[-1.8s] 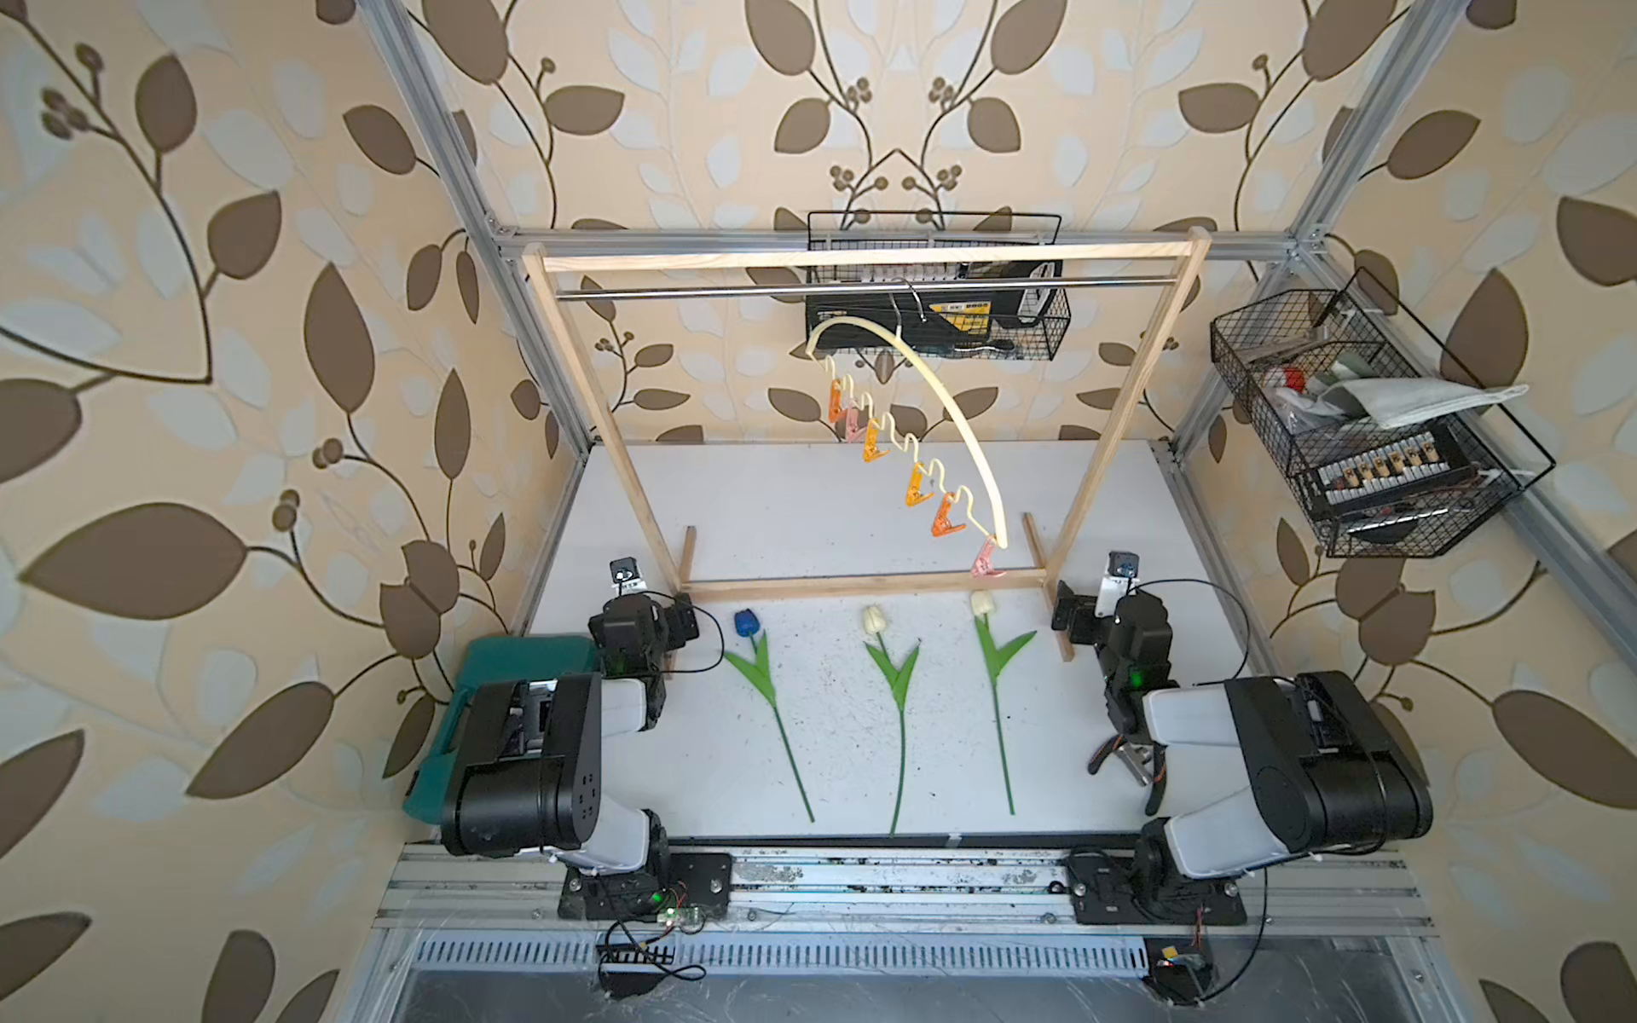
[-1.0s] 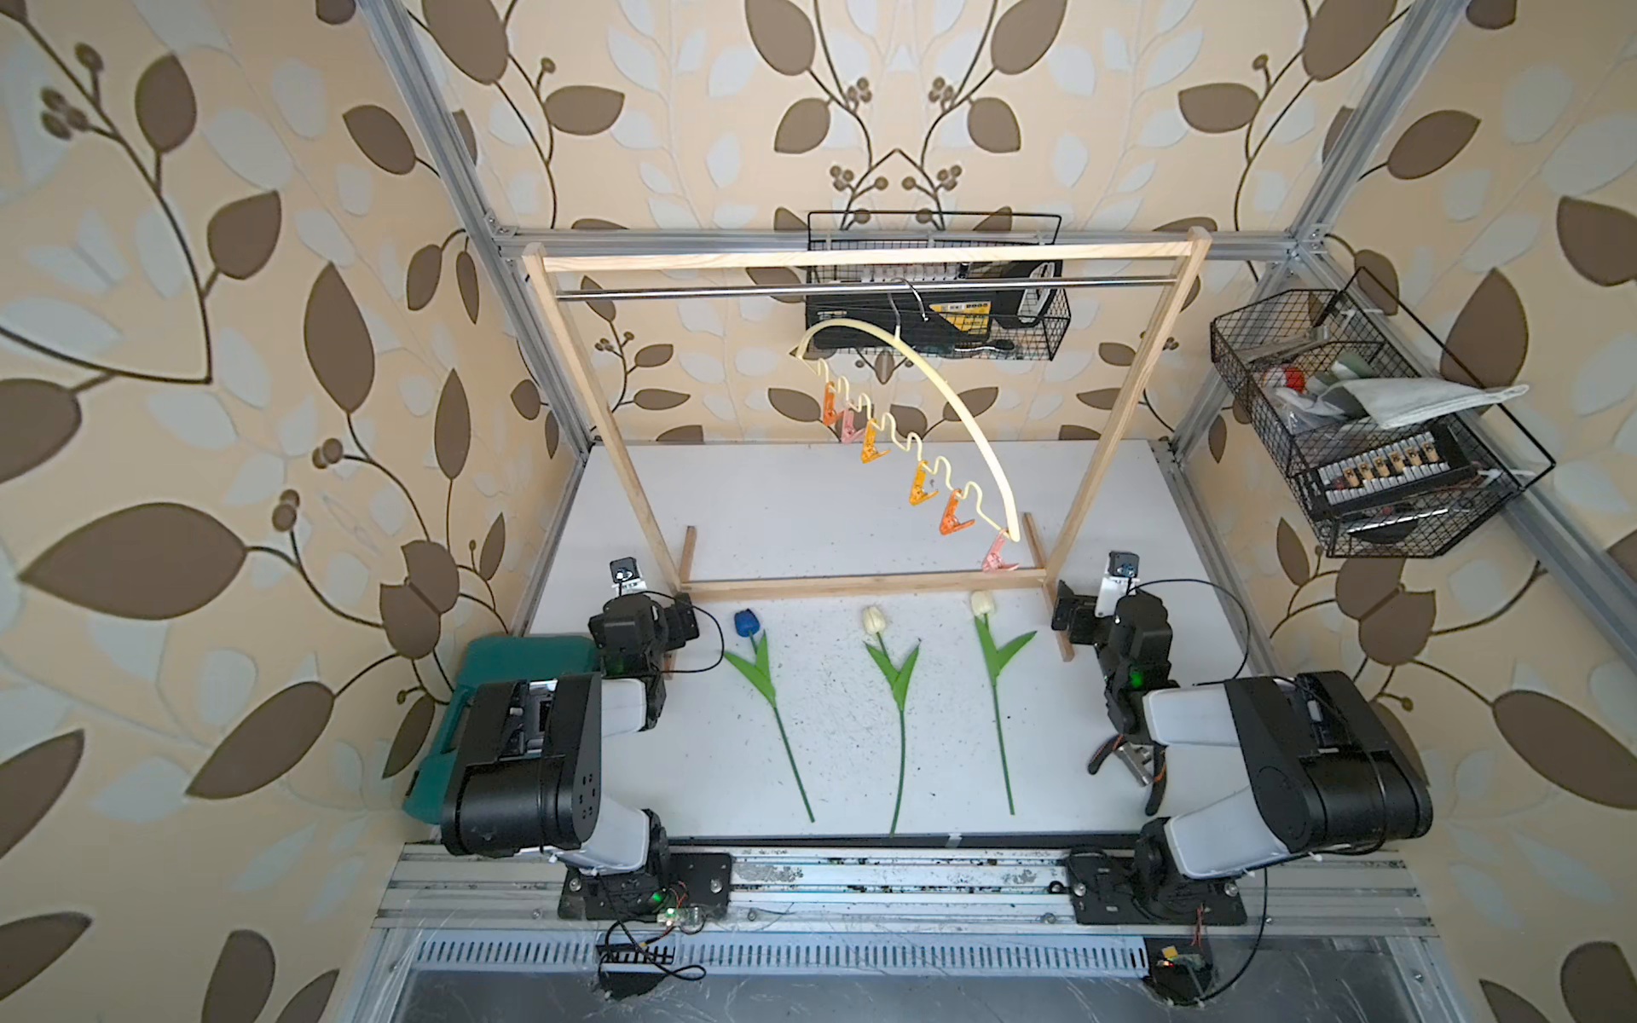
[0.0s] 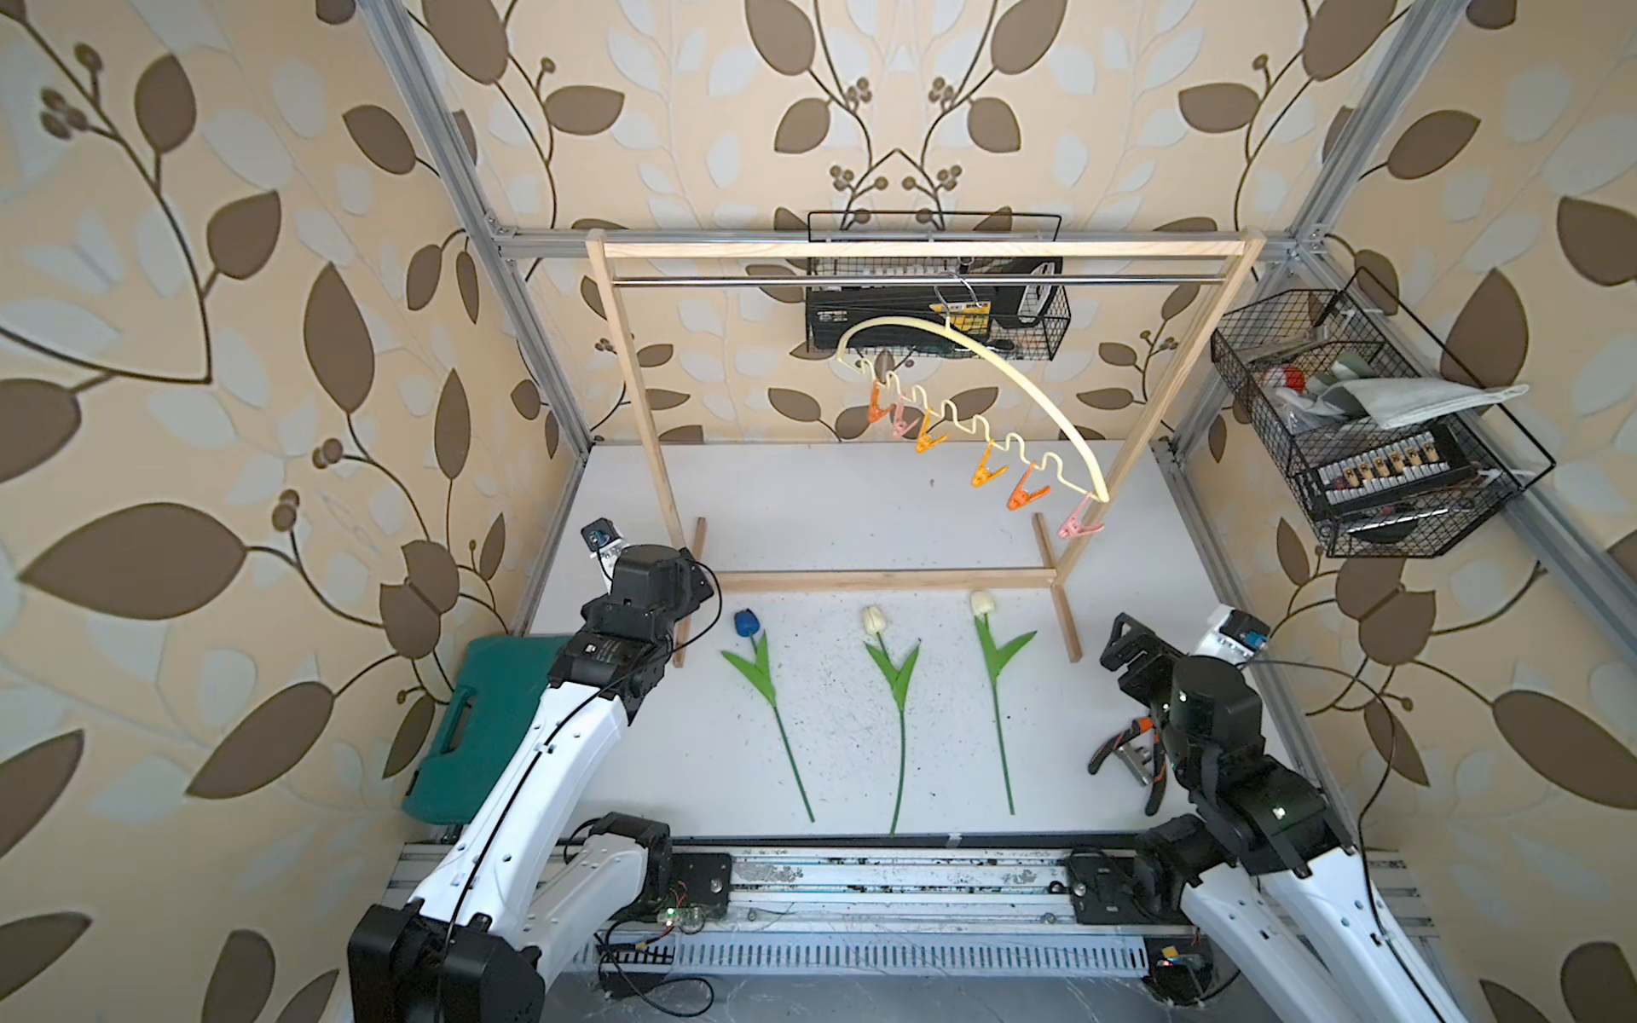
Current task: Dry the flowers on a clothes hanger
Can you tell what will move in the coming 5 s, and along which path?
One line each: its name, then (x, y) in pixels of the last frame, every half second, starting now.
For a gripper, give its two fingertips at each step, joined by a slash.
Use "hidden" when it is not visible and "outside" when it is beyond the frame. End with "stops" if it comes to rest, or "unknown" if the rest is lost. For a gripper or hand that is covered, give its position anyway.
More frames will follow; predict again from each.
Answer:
white tulip: (995, 685) (995, 685) (995, 685) (995, 685) (995, 685) (998, 680) (988, 663) (980, 648) (986, 635) (996, 627) (989, 619)
yellow clothes hanger with pegs: (975, 422) (918, 427) (934, 426) (949, 425) (931, 425) (934, 425) (929, 426) stops
robot's left gripper: (620, 598)/(683, 561) (608, 637)/(665, 588) (640, 656)/(689, 605) (707, 651)/(751, 620) (751, 661)/(796, 640) (776, 662)/(818, 646) (844, 671)/(880, 675) (906, 691)/(934, 701) (935, 706)/(959, 713) (948, 707)/(958, 710) (950, 701)/(952, 701)
robot's right gripper: (1122, 619)/(1182, 657) (1045, 667)/(1102, 683) (1029, 709)/(1072, 715) (994, 708)/(1023, 712) (990, 710)/(1003, 712) (998, 703)/(1000, 703) (988, 678)/(990, 678) (968, 665)/(969, 666) (976, 654)/(977, 655) (983, 650)/(985, 651) (984, 644)/(1001, 659)

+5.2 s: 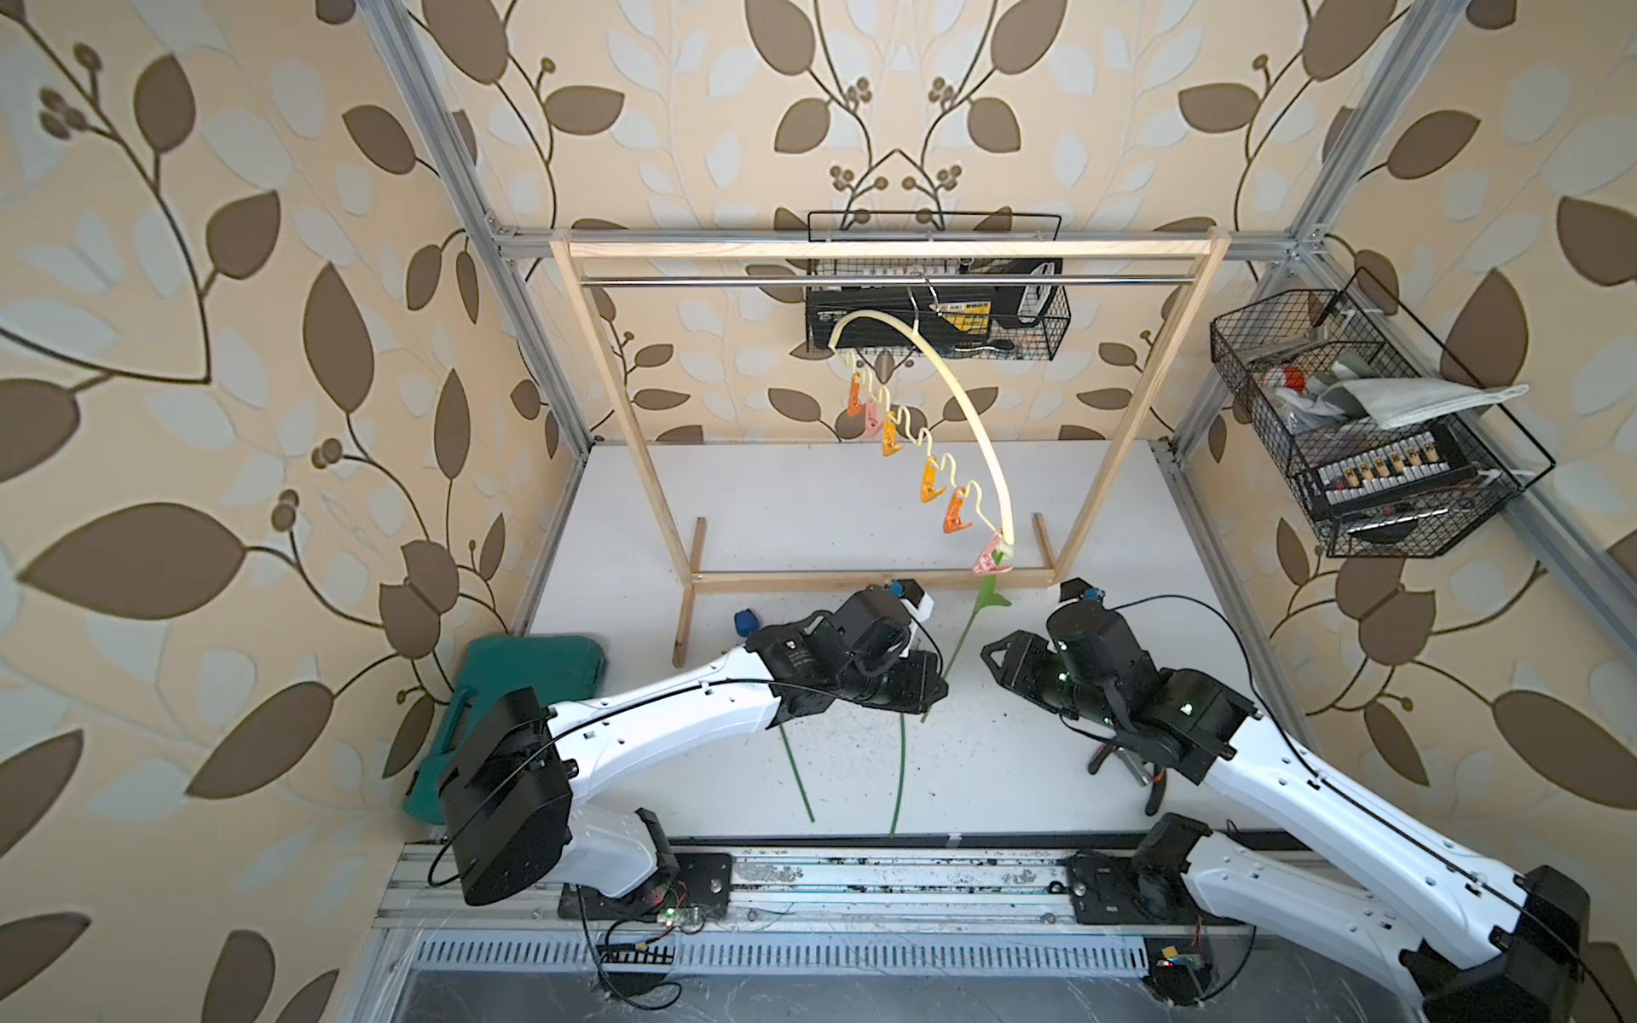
white tulip: (975, 614) (898, 629) (908, 668) (899, 677) (894, 681) (893, 680) (895, 671) (891, 676) (896, 687) (949, 679) (995, 676)
robot's left gripper: (942, 690)/(944, 690) (871, 699)/(873, 698) (868, 720)/(871, 719) (859, 733)/(861, 731) (856, 735)/(858, 733) (853, 739)/(856, 737) (853, 738)/(855, 736) (853, 737)/(855, 736) (851, 730)/(855, 726) (817, 649)/(852, 632) (866, 584)/(907, 596)
robot's right gripper: (985, 653)/(1008, 665) (944, 719)/(977, 693) (927, 712)/(954, 672) (896, 742)/(918, 694) (881, 714)/(901, 674) (869, 701)/(884, 668) (868, 692)/(879, 668) (874, 685)/(888, 656) (874, 684)/(877, 675) (933, 654)/(934, 652) (993, 678)/(995, 676)

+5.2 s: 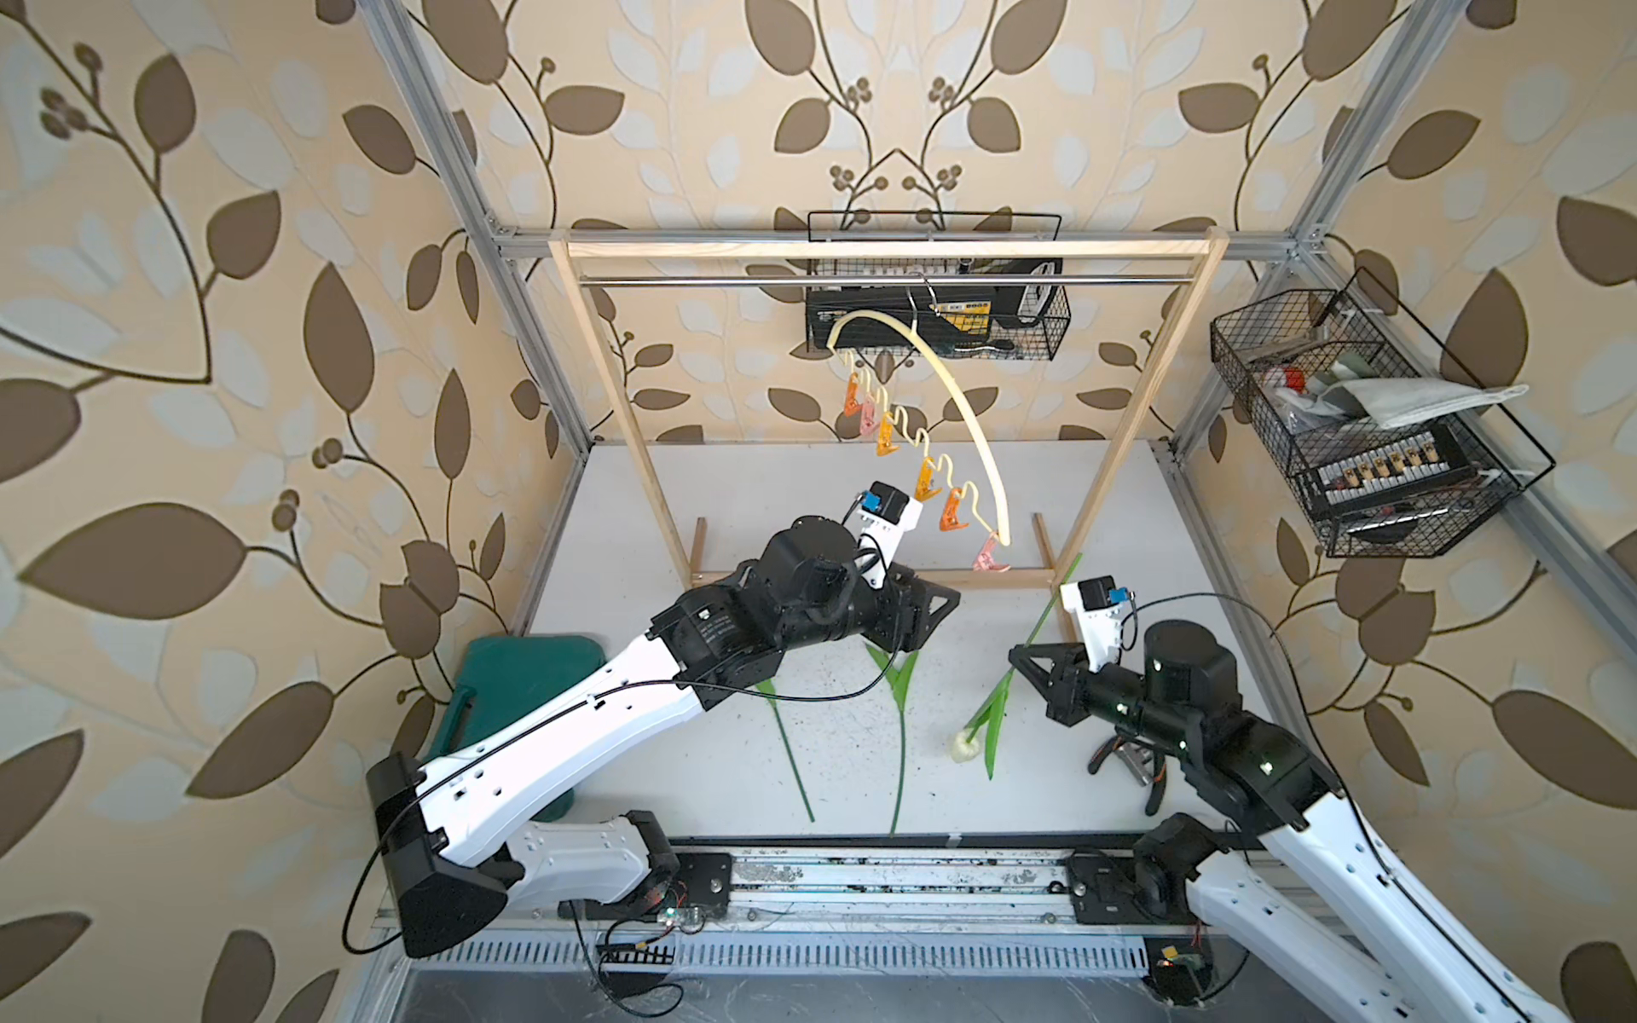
robot's left gripper: (913, 576)/(955, 598) (940, 553)/(986, 588) (971, 553)/(1021, 601) (977, 531)/(1026, 580) (981, 530)/(1024, 574) (986, 525)/(1018, 556) (983, 524)/(1025, 565) (985, 526)/(1023, 563) (981, 523)/(1024, 561) (989, 518)/(1022, 545) (994, 523)/(1016, 541)

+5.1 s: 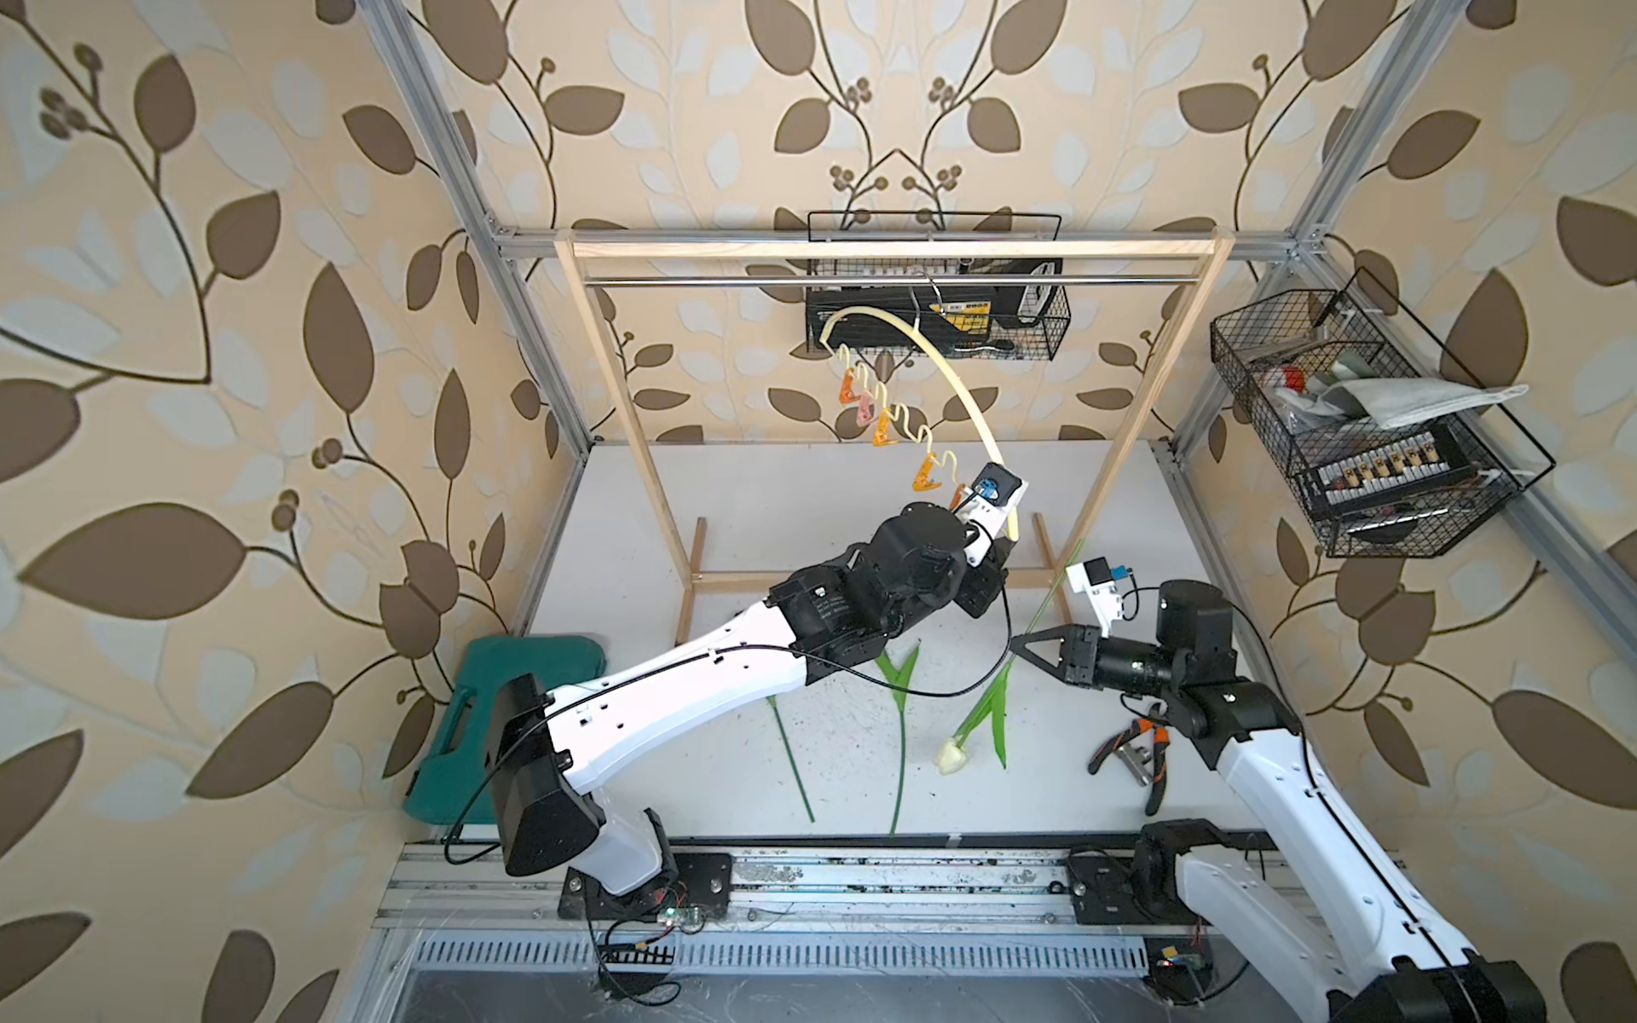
white tulip: (1005, 673) (964, 661) (934, 659) (923, 671) (916, 669) (912, 659) (911, 656) (912, 657) (916, 659) (930, 643) (939, 632)
yellow clothes hanger with pegs: (918, 427) (912, 430) (906, 432) (902, 432) (898, 431) (894, 430) (888, 430) (879, 431) (882, 426) stops
robot's left gripper: (994, 525)/(1015, 541) (992, 526)/(1011, 539) (968, 508)/(985, 515) (971, 510)/(987, 517) (971, 511)/(985, 517) (967, 506)/(980, 512) (964, 507)/(982, 514) (955, 511)/(986, 523) (945, 508)/(989, 525) (948, 509)/(991, 529) (956, 516)/(997, 541)
robot's right gripper: (1012, 644)/(1013, 644) (963, 641)/(964, 641) (937, 627)/(937, 627) (920, 639)/(920, 638) (922, 633)/(922, 632) (919, 611)/(919, 610) (919, 613)/(918, 613) (917, 621)/(917, 620) (918, 629)/(918, 629) (928, 620)/(928, 620) (951, 597)/(951, 597)

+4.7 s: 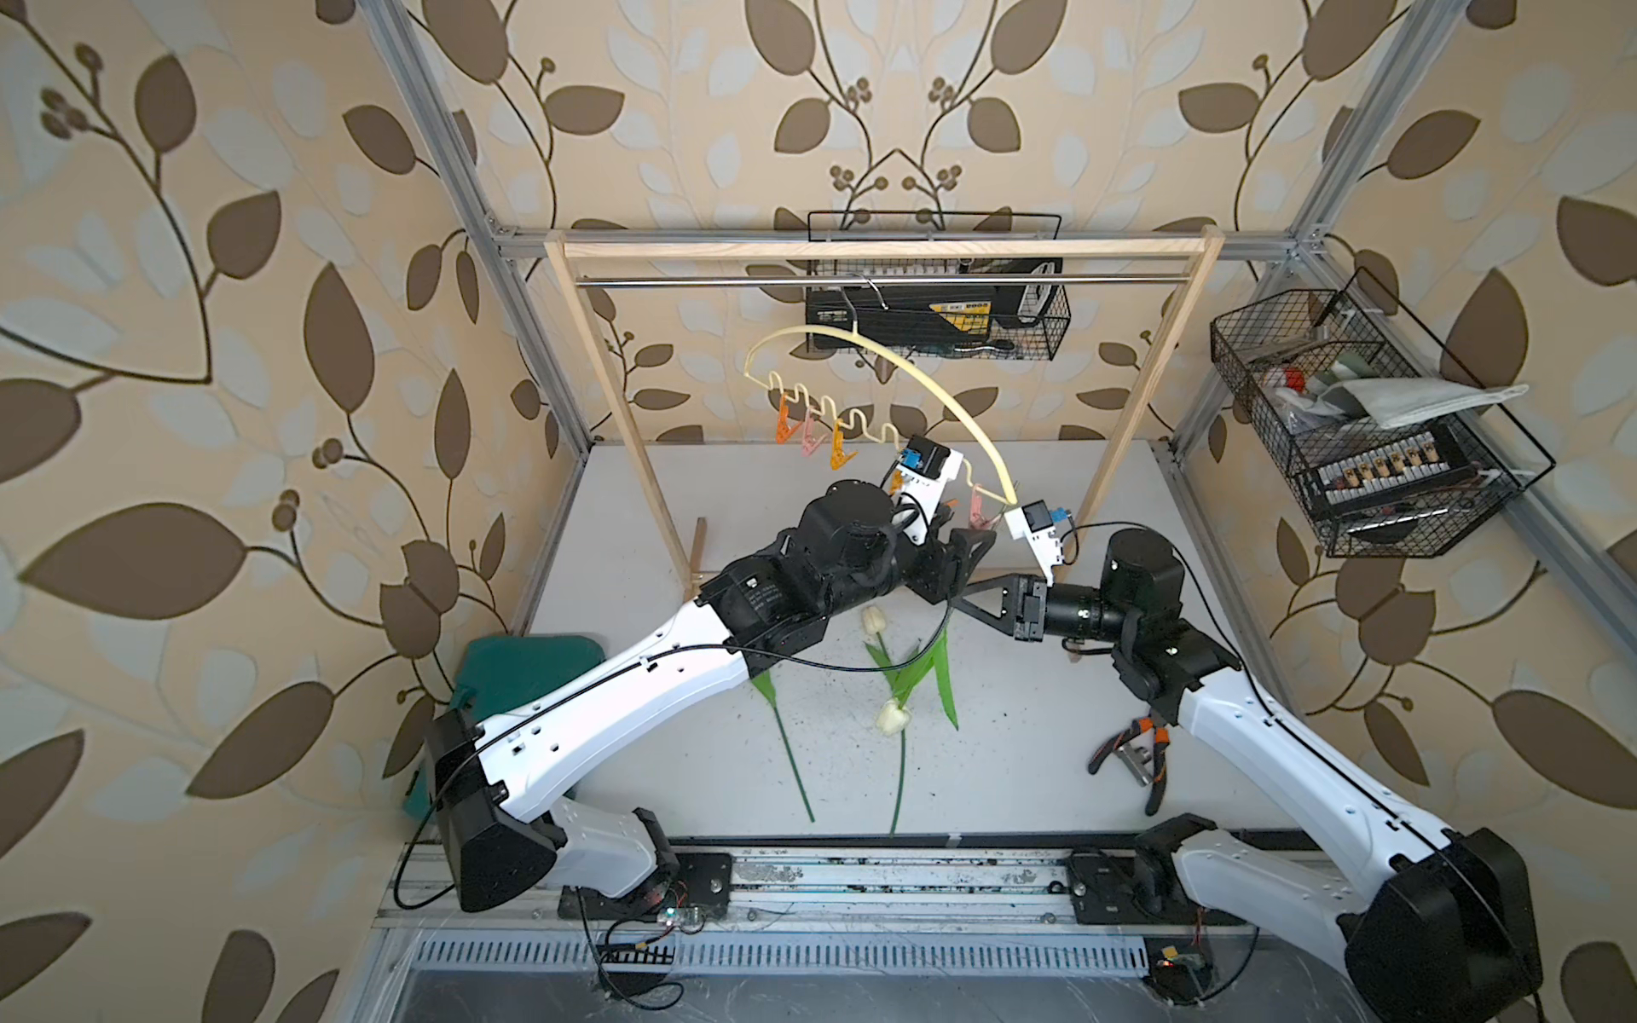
robot's left gripper: (950, 512)/(991, 536) (964, 513)/(1006, 539) (962, 491)/(1008, 516) (973, 484)/(1014, 508) (972, 481)/(1013, 505) (974, 489)/(1005, 508) (976, 487)/(1000, 501) (983, 490)/(996, 497) (969, 483)/(1007, 503) stops

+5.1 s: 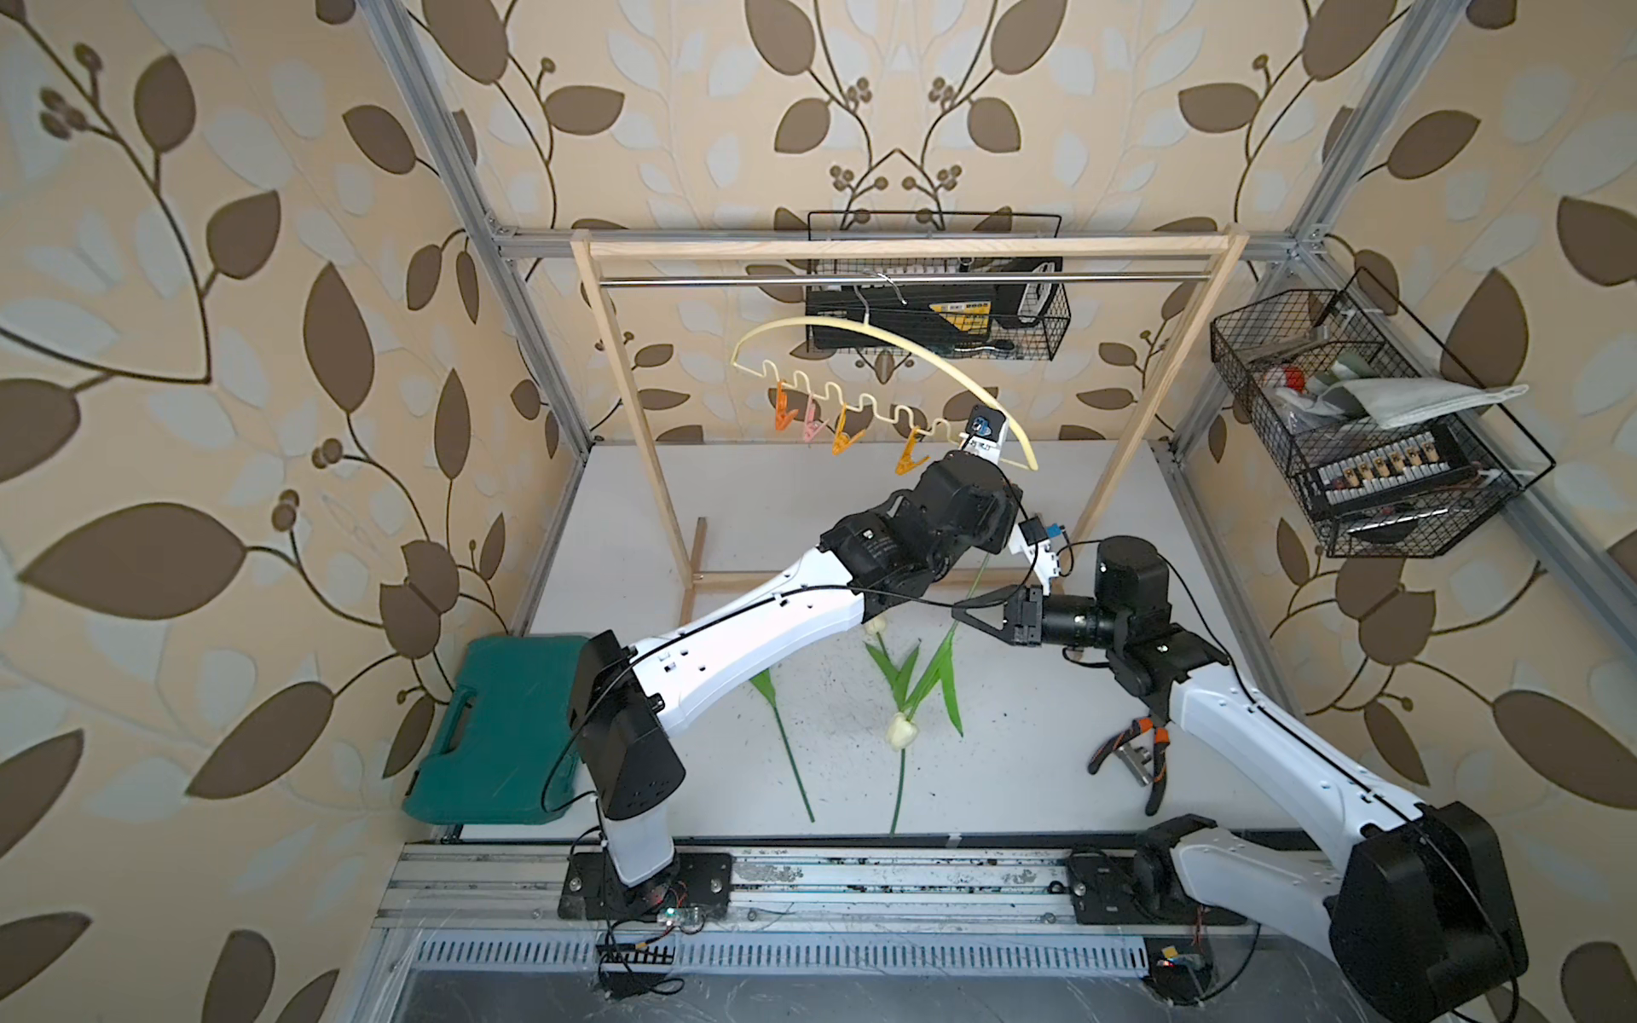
robot's left gripper: (968, 476)/(1014, 491) (974, 481)/(999, 489) (952, 494)/(1009, 513) (910, 514)/(970, 529) (931, 533)/(983, 551) (953, 515)/(998, 545) (961, 510)/(1004, 542) (970, 516)/(1014, 550) (976, 505)/(1022, 539) (978, 495)/(1024, 530) (973, 488)/(1019, 522)

